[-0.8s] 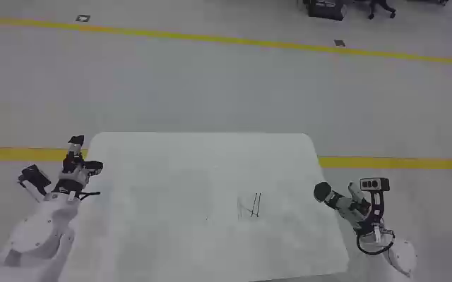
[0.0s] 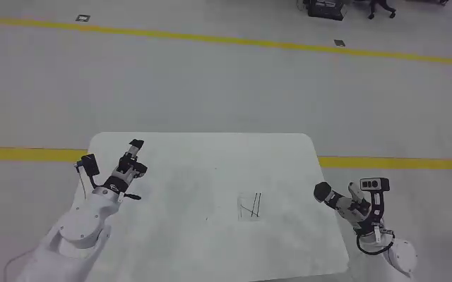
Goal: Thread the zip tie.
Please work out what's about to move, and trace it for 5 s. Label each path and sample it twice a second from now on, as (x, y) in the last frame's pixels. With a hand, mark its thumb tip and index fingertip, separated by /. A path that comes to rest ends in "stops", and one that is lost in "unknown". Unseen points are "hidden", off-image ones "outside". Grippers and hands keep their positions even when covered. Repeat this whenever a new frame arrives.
left robot hand: (146, 170)/(142, 142) (164, 175)/(164, 149) (181, 181)/(187, 156) (198, 187)/(208, 164) (214, 194)/(224, 177) (229, 202)/(241, 190) (242, 208)/(254, 201) (246, 211)/(257, 207) (245, 211)/(254, 206) (243, 211)/(251, 206) (241, 211)/(248, 205)
right robot hand: (351, 183)/(317, 193) (341, 183)/(312, 195) (330, 183)/(307, 197) (322, 183)/(303, 199) stops

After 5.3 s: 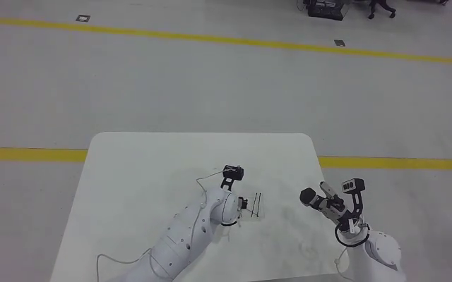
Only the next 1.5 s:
clear bag of black zip ties: (249, 207) (247, 207) (241, 205) (227, 200)
left robot hand: (239, 211)/(246, 204) (238, 211)/(245, 204) (235, 208)/(241, 202) (222, 203)/(227, 197)

